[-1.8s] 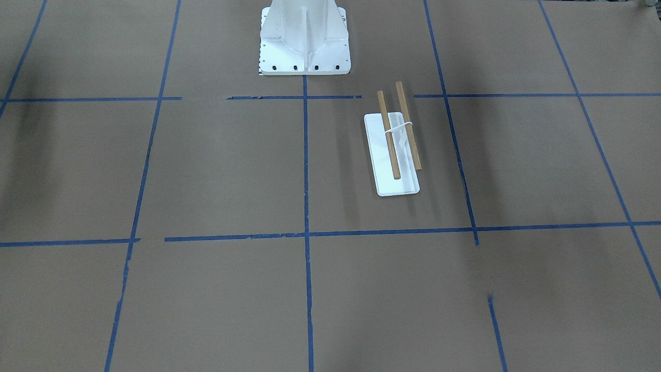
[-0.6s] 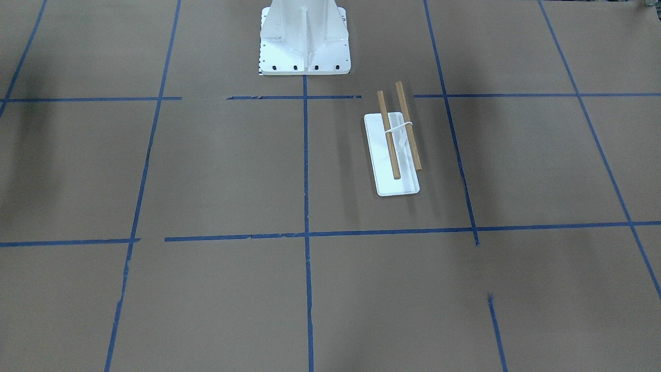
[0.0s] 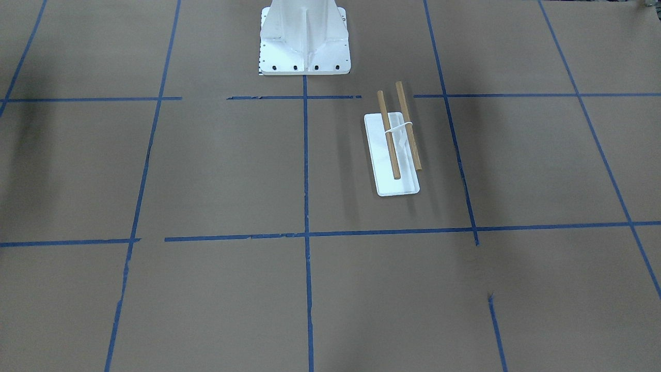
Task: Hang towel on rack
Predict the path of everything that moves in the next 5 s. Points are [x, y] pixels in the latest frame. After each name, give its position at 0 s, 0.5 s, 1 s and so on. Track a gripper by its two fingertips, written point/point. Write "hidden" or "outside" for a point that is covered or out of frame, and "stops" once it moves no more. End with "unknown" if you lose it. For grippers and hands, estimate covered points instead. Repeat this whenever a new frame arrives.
robot's left gripper: outside outside outside outside outside outside outside outside outside [658, 180]/[613, 161] [558, 175]/[519, 161]
robot's right gripper: outside outside outside outside outside outside outside outside outside outside [117, 161]/[117, 161]

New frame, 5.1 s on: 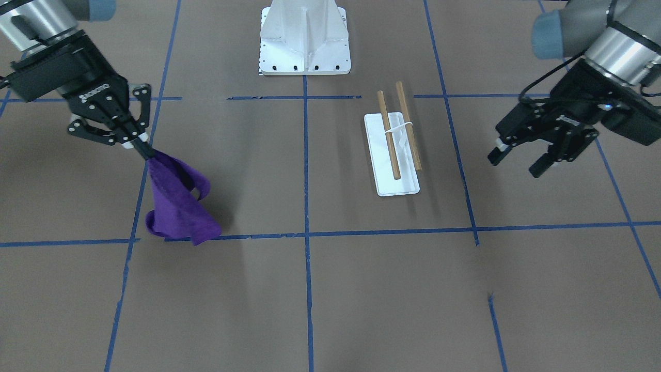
purple towel: [179, 202] [238, 178] [296, 154] [305, 144] [308, 141] [307, 142] [303, 146] [298, 151] stops
robot's left gripper: [531, 175]/[492, 163] [425, 161]/[390, 158] [373, 147]/[346, 149] [347, 136]/[324, 141] [340, 131]/[319, 136] [329, 134]/[328, 135] [329, 133]/[325, 134] [339, 129]/[317, 135] [335, 129]/[316, 138] [344, 138]/[326, 150] [339, 141]/[320, 153]
robot's right gripper: [150, 155]/[150, 155] [251, 114]/[251, 114] [296, 89]/[295, 89] [308, 77]/[308, 77] [308, 75]/[308, 75] [308, 76]/[308, 76] [307, 77]/[307, 78] [298, 85]/[298, 86] [297, 85]/[296, 85] [301, 76]/[301, 76] [306, 69]/[306, 70]

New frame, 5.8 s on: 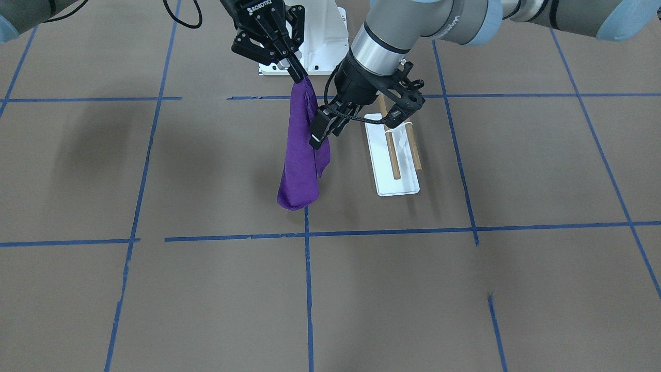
purple towel: [303, 149] [304, 144] [313, 147] [323, 151] [337, 153] [358, 148] [379, 144] [390, 141] stops
robot's left gripper: [333, 133]/[314, 145] [326, 127]/[306, 138] [314, 131]/[313, 131] [317, 132]/[316, 132] [344, 134]/[343, 134] [377, 128]/[376, 128] [419, 125]/[418, 125] [447, 123]/[446, 123] [467, 127]/[450, 124] [536, 132]/[503, 128] [640, 133]/[603, 131]
robot's right gripper: [302, 79]/[301, 79] [303, 77]/[303, 77] [303, 77]/[302, 77] [302, 80]/[300, 81] [293, 96]/[262, 113] [234, 127]/[188, 142] [171, 149]/[124, 156] [111, 157]/[63, 162] [91, 158]/[42, 162] [50, 158]/[1, 156] outside

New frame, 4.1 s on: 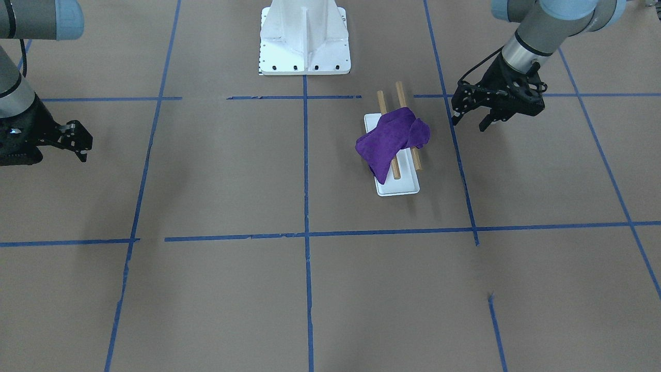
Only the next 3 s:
robot's left gripper: [478, 129]/[455, 124] [555, 133]/[523, 130] outside/[627, 126] outside stops
robot's right gripper: [85, 159]/[36, 162] [38, 155]/outside outside outside stops

